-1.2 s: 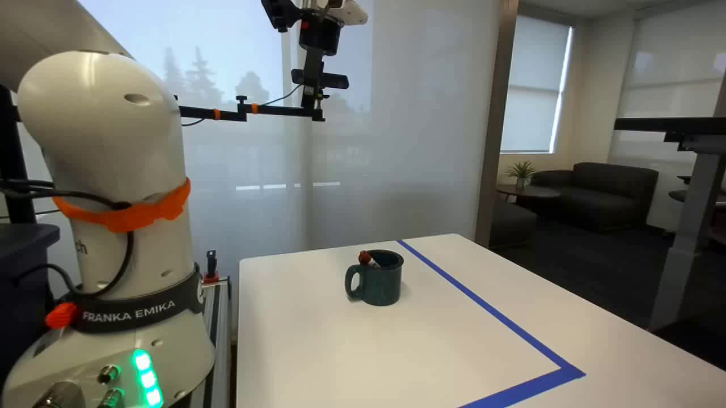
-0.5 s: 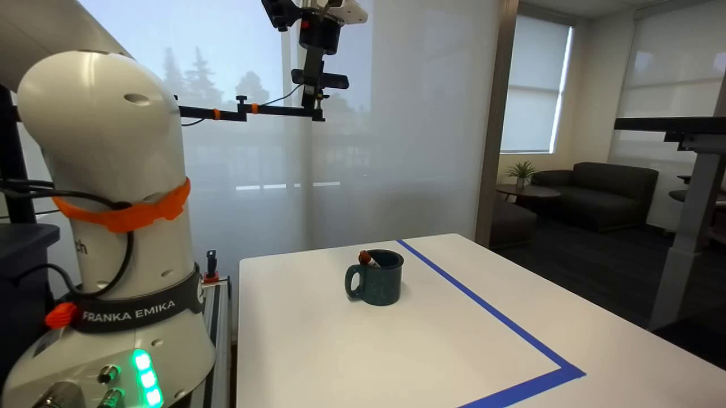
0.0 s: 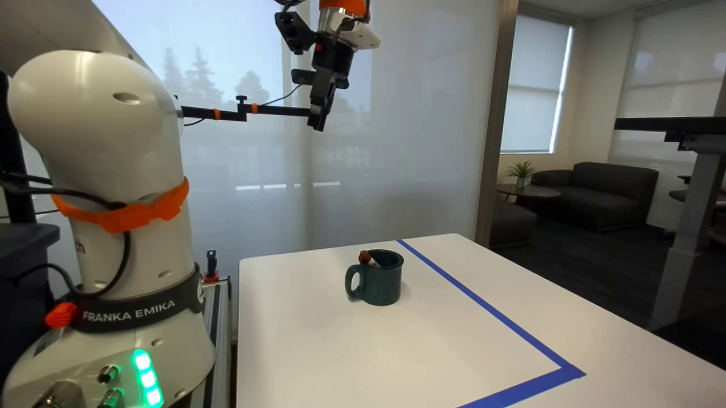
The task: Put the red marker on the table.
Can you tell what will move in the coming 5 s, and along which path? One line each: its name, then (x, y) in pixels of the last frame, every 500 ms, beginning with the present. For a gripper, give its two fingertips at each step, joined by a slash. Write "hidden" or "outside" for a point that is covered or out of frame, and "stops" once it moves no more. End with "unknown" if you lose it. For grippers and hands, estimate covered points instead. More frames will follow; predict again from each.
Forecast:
gripper: (314, 127)/(318, 131) (327, 151)/(335, 154) (339, 176)/(349, 174) (358, 196)/(368, 192) (372, 211)/(379, 206) (377, 219)/(384, 214) (379, 228)/(386, 222) (382, 246)/(386, 237) (384, 255)/(385, 245) stops

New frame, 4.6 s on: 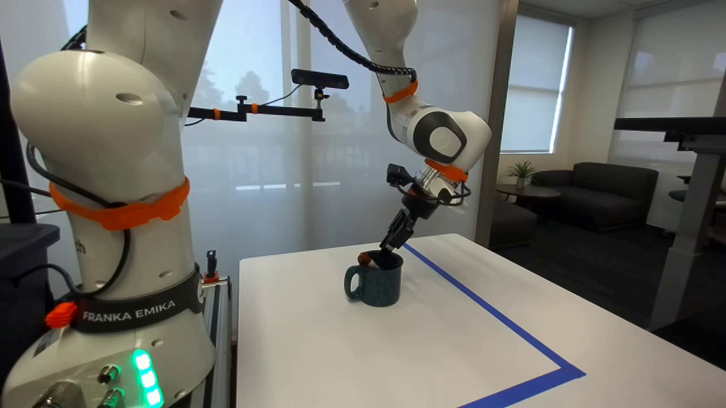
red marker: (378, 273) (378, 273) (378, 273) (378, 273) (378, 273) (378, 273) (378, 270) (384, 257) (402, 238) (419, 264) (436, 291)
gripper: (383, 257)/(383, 249) (382, 256)/(382, 248) (375, 251)/(375, 243) (380, 255)/(379, 246) (376, 262)/(375, 254) (374, 268)/(372, 259) (370, 270)/(369, 264) (370, 253)/(369, 249) (399, 236)/(398, 232) (438, 283)/(438, 279) (438, 306)/(438, 300)

